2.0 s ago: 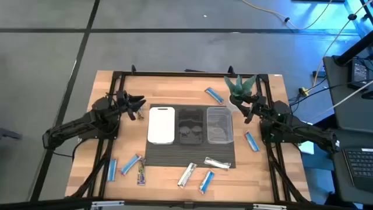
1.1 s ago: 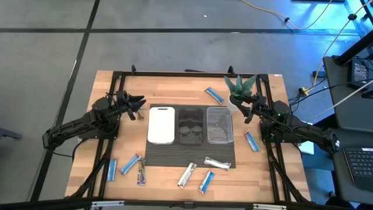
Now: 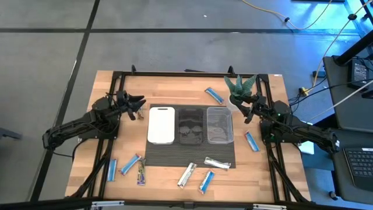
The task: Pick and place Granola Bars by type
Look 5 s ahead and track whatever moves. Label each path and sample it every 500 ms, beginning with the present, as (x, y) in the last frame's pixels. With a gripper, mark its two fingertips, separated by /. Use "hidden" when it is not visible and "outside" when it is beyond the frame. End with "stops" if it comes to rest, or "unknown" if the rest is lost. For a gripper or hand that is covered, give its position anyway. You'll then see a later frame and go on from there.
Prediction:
robot's left gripper: (145, 97)/(146, 101) (145, 97)/(146, 101) (145, 97)/(146, 101) (145, 97)/(146, 101) (145, 97)/(146, 101) (145, 97)/(146, 101) (145, 97)/(146, 101) (144, 97)/(146, 100) (144, 97)/(146, 101) (143, 94)/(144, 97) (137, 88)/(139, 89)
robot's right gripper: (235, 103)/(238, 96) (235, 103)/(238, 96) (235, 103)/(238, 96) (235, 103)/(238, 96) (235, 103)/(238, 96) (235, 103)/(238, 96) (236, 102)/(238, 96) (235, 110)/(235, 103) (235, 110)/(235, 103) (235, 110)/(236, 102) (235, 106)/(237, 98)

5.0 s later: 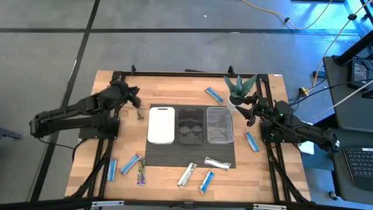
red and brown granola bar: (140, 111) (140, 111) (140, 111) (140, 111) (140, 111) (140, 111) (138, 110) (144, 105) (150, 99) (168, 108) (173, 115)
robot's left gripper: (137, 88)/(139, 89) (137, 97)/(138, 98) (134, 98)/(139, 99) (134, 100)/(142, 101) (134, 107)/(142, 107) (134, 109)/(141, 109) (136, 107)/(139, 108) (138, 106)/(142, 106) (149, 93)/(152, 93) (172, 107)/(174, 109) (175, 115)/(176, 118)

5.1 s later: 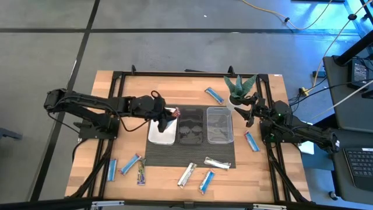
red and brown granola bar: (173, 117) (165, 118) (163, 121) (166, 124) stops
robot's left gripper: (175, 115)/(176, 118) (165, 116)/(167, 118) (165, 116)/(168, 118) (165, 120)/(167, 122) (165, 120)/(167, 122) (165, 116)/(167, 119) (168, 112)/(169, 115) (169, 106)/(169, 109) stops
robot's right gripper: (234, 107)/(236, 100) (234, 107)/(236, 100) (235, 105)/(237, 98) (234, 105)/(237, 98) (234, 105)/(237, 98) (240, 113)/(239, 104) (237, 110)/(236, 101) (227, 111)/(228, 101) (222, 115)/(223, 105) (216, 137)/(215, 126) (216, 157)/(217, 147)

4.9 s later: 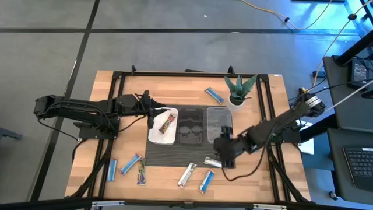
silver granola bar: (217, 163) (217, 163) (217, 163) (217, 164) (215, 164) (213, 155) hidden hidden hidden hidden hidden
robot's right gripper: (216, 154)/(216, 144) (218, 166)/(220, 157) (220, 169)/(222, 160) (221, 168)/(222, 163) (218, 171)/(219, 167) (219, 142)/(221, 138) (226, 124)/(229, 122) (217, 125)/(220, 122) stops

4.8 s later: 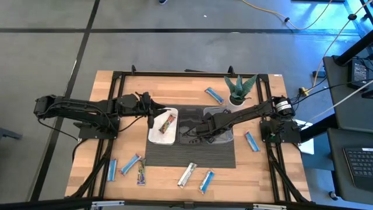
robot's left gripper: (166, 107)/(167, 110) (166, 107)/(167, 110) (167, 112)/(167, 115) (160, 122)/(161, 125) (146, 140)/(148, 143) (145, 141)/(147, 144) (145, 141)/(148, 145) (146, 139)/(149, 143) (145, 144)/(149, 150) (139, 158)/(146, 161) (137, 166)/(144, 169)
robot's right gripper: (217, 126)/(219, 124) (217, 129)/(220, 124) (221, 137)/(221, 130) (219, 144)/(218, 137) (226, 147)/(223, 139) stops

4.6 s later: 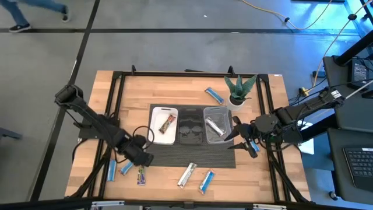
purple granola bar: (142, 172) (142, 172) (142, 172) (142, 172) (141, 171) (141, 170) (147, 168) (166, 153) (184, 132) (188, 125) (188, 128)
robot's left gripper: (139, 159)/(146, 162) (138, 167)/(146, 170) (138, 166)/(145, 170) (138, 166)/(145, 170) (139, 166)/(143, 169) (141, 166)/(144, 168) (144, 166)/(146, 167) (170, 152)/(171, 155) (183, 122)/(185, 124) (187, 122)/(189, 124) (187, 124)/(189, 126)

